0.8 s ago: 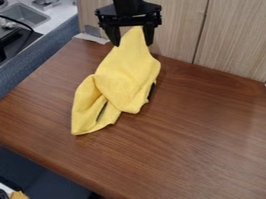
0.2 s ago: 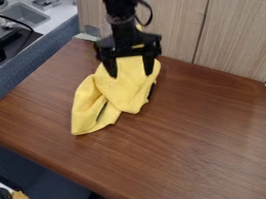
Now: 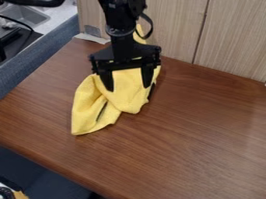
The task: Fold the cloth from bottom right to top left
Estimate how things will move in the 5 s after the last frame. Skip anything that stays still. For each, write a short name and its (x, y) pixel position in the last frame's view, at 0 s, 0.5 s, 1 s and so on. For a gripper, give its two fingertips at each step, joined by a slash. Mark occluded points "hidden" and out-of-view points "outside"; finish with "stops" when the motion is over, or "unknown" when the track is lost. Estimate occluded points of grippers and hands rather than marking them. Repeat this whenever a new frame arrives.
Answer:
yellow cloth: (118, 84) (118, 84) (117, 84) (115, 86) (114, 88) (118, 88) (125, 81) (130, 67) (135, 59) (137, 59) (138, 59)
black robot gripper: (111, 91)/(146, 88) (90, 111)/(127, 107) (79, 122)/(114, 117) (70, 131)/(100, 128) (67, 138)/(86, 137) (78, 133)/(87, 133) (95, 113)/(102, 114) (115, 75)/(122, 75) (128, 54)/(135, 54) (127, 67)/(133, 68) (127, 70)/(136, 70)

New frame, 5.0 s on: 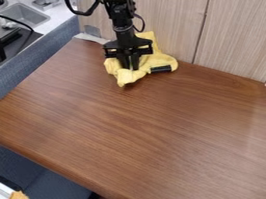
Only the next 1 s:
black robot gripper: (127, 70)/(136, 70) (125, 58)/(142, 57) (123, 45)/(148, 43)

